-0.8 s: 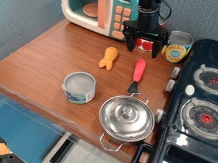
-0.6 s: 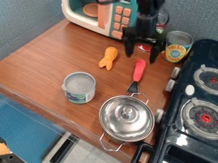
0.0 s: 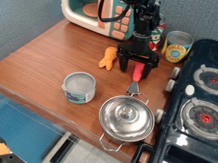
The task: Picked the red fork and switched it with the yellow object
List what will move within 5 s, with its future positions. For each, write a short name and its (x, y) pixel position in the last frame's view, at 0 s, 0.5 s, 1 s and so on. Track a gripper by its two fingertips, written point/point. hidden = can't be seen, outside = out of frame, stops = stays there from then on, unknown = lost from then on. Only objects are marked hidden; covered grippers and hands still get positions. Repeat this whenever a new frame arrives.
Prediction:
red-handled fork: (137, 77) (135, 73) (128, 60) (120, 46) (110, 35) (103, 30) (98, 31) (93, 31) (92, 34) (97, 42) (110, 50)
yellow-orange toy shrimp: (109, 58) (109, 58) (109, 58) (109, 58) (109, 58) (108, 58) (107, 57) (106, 56) (107, 58) (111, 62) (124, 69)
black robot gripper: (123, 71)/(144, 78) (126, 67)/(142, 72) (118, 54)/(133, 56) (111, 40)/(125, 40) (98, 28)/(110, 25) (90, 25)/(101, 20) (86, 26)/(96, 21) (82, 27)/(91, 23) (81, 32)/(89, 26) (85, 40)/(93, 35) (97, 49)/(106, 44)

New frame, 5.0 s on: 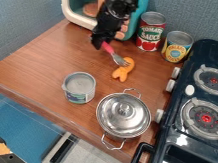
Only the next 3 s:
red-handled fork: (110, 50) (125, 58) (133, 59) (130, 49) (126, 49) (119, 61) (115, 61)
yellow-orange toy shrimp: (124, 69) (139, 77) (149, 82) stops
black robot gripper: (97, 49)/(106, 44) (113, 57)/(122, 51) (121, 57)/(130, 52) (119, 47)/(128, 41) (115, 47)/(124, 41) (109, 59)/(118, 54) (102, 59)/(112, 54)

